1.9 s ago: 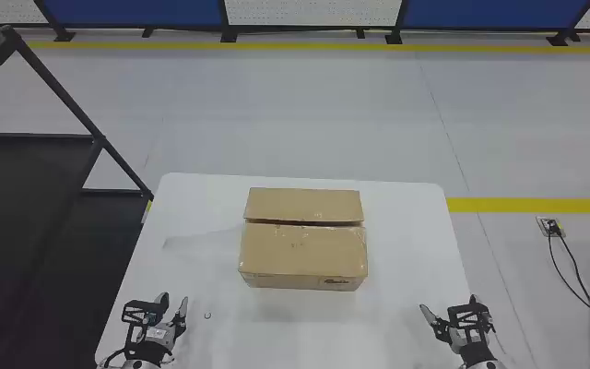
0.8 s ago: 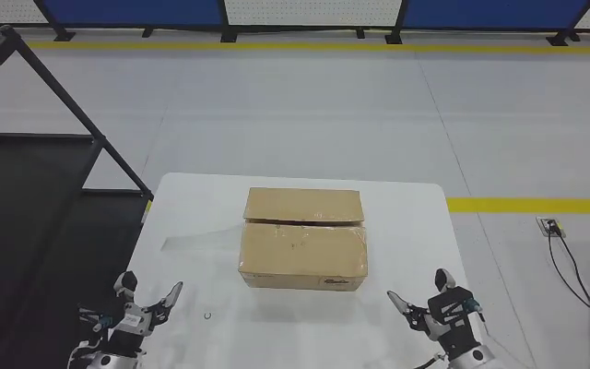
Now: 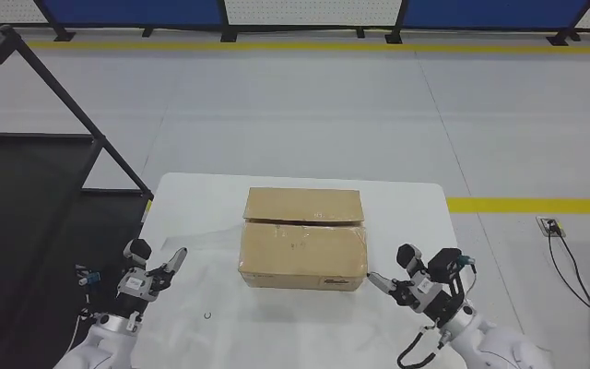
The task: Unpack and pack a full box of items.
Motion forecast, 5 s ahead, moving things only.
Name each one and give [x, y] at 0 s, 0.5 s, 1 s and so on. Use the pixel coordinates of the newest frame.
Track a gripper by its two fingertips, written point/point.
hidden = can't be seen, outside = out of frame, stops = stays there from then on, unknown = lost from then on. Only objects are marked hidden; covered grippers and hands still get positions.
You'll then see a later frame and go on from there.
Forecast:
robot's left gripper: [136, 243]/[186, 252] [142, 238]/[189, 248] [167, 222]/[210, 232] [167, 222]/[210, 232] [175, 224]/[218, 237] [203, 243]/[243, 276] [205, 249]/[243, 284] [204, 248]/[244, 282] [204, 249]/[245, 286] [205, 254]/[247, 290] [208, 256]/[249, 292]
robot's right gripper: [367, 279]/[403, 249] [370, 261]/[399, 239] [368, 236]/[378, 229] [356, 240]/[363, 232] [370, 275]/[360, 252] [363, 315]/[356, 282] [363, 293]/[356, 272] [366, 260]/[355, 255] [356, 215]/[348, 239] [347, 184]/[340, 212] [342, 147]/[340, 177]

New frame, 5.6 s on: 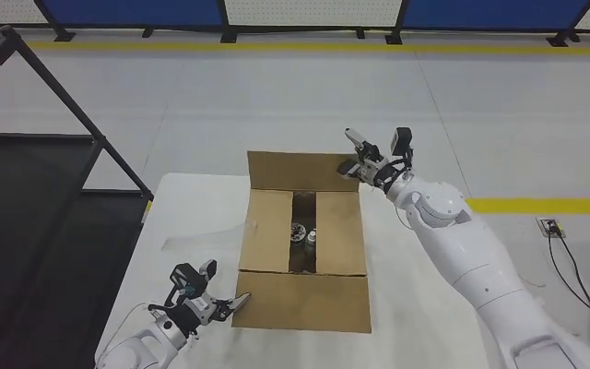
brown cardboard box: [303, 243] [303, 243] [303, 243] [299, 246] [296, 249] [294, 250] [295, 250] [295, 250] [296, 250] [295, 250] [291, 249]
robot's left gripper: [210, 260]/[251, 297] [209, 264]/[250, 302] [200, 260]/[244, 294] [184, 249]/[229, 275] [154, 243]/[204, 255] [186, 252]/[231, 278] [197, 257]/[241, 287] [190, 253]/[237, 276] [160, 243]/[210, 255] [142, 244]/[193, 254] [142, 246]/[193, 256]
robot's right gripper: [348, 129]/[341, 167] [338, 132]/[341, 170] [329, 141]/[343, 176] [320, 151]/[337, 186] [322, 141]/[330, 175] [341, 142]/[330, 178] [321, 160]/[319, 193] [300, 195]/[311, 218] [285, 204]/[301, 224] [272, 212]/[296, 233] [262, 211]/[282, 233]

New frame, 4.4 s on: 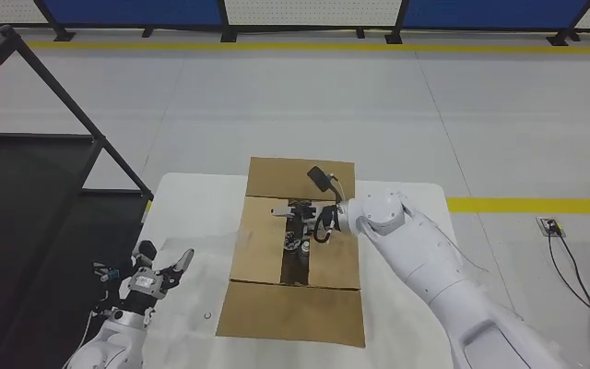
clear packing tape strip: [201, 244] [198, 244] [196, 243] [194, 241] [192, 240] [190, 237] [188, 233] [188, 230] [189, 228] stops
robot's left gripper: [143, 243]/[194, 252] [143, 246]/[193, 255] [146, 247]/[197, 257] [142, 248]/[194, 257] [117, 247]/[170, 256] [153, 246]/[204, 255] [144, 230]/[197, 230] [128, 238]/[182, 232] [129, 239]/[179, 226] [115, 239]/[164, 218] [145, 239]/[193, 228]
robot's right gripper: [272, 211]/[297, 231] [262, 213]/[284, 235] [258, 204]/[274, 226] [236, 189]/[253, 210] [209, 191]/[232, 208] [207, 190]/[231, 206] [210, 188]/[233, 204] [210, 189]/[234, 206] stops

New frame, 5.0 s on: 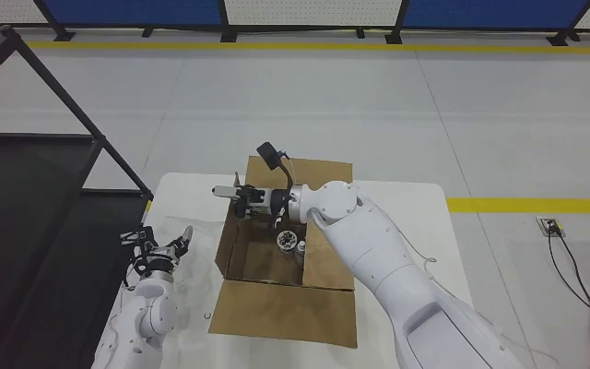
clear packing tape strip: [194, 228] [197, 232] [200, 232] [204, 224] [201, 219] [194, 219] [183, 225] [180, 228] [172, 231] [182, 237] [182, 240]
robot's left gripper: [145, 239]/[193, 228] [158, 235]/[205, 231] [173, 229]/[220, 240] [178, 217]/[224, 222] [143, 218]/[191, 203] [122, 228]/[166, 201] [105, 246]/[143, 209] [110, 259]/[141, 218] [90, 275]/[117, 227] [84, 291]/[104, 239] [72, 269]/[86, 219]
robot's right gripper: [214, 191]/[238, 207] [215, 190]/[239, 207] [216, 190]/[239, 207] [218, 189]/[241, 207] [219, 191]/[242, 208] [218, 193]/[241, 210] [219, 194]/[242, 211] [218, 195]/[242, 212] [218, 195]/[242, 213] [217, 196]/[241, 214] [205, 200]/[232, 216]

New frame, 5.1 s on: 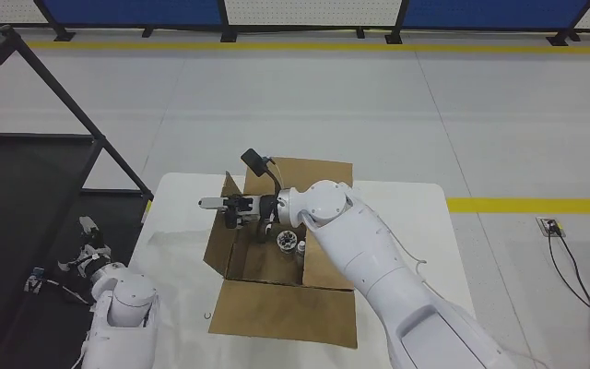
clear packing tape strip: [181, 240] [176, 239] [170, 240] stops
robot's left gripper: [66, 264]/[84, 217] [79, 253]/[108, 215] [70, 254]/[105, 237] [123, 248]/[163, 247] [146, 246]/[190, 250] [140, 244]/[189, 245] [138, 243]/[188, 241] [138, 243]/[188, 241] [148, 254]/[197, 254] [119, 254]/[174, 254] [113, 245]/[171, 267]
robot's right gripper: [201, 203]/[229, 218] [199, 197]/[226, 213] [184, 201]/[216, 217] [181, 202]/[214, 218] [186, 199]/[216, 214] [193, 198]/[214, 202] [217, 198]/[230, 199] [217, 198]/[230, 199] [228, 207]/[230, 193] [238, 213]/[237, 192] [265, 234]/[268, 203]

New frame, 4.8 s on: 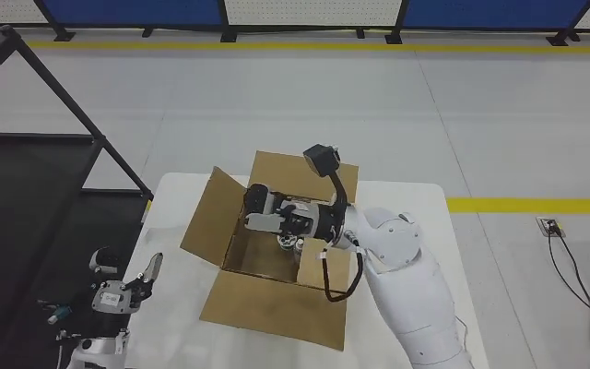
robot's left gripper: [101, 251]/[162, 257] [186, 236]/[230, 282] [192, 241]/[230, 288] [249, 230]/[285, 267] [279, 230]/[315, 263] [276, 233]/[309, 246] [294, 247]/[323, 257] [306, 250]/[331, 259] [323, 237]/[348, 250] [355, 223]/[388, 233] [373, 238]/[409, 246]
robot's right gripper: [248, 225]/[247, 197] [301, 235]/[303, 204] [300, 235]/[303, 204] [325, 263]/[326, 224] [360, 274]/[354, 233] [371, 278]/[358, 240] [384, 280]/[369, 243] [388, 279]/[372, 241] [405, 285]/[381, 241] [441, 316]/[404, 257] [425, 321]/[402, 276]

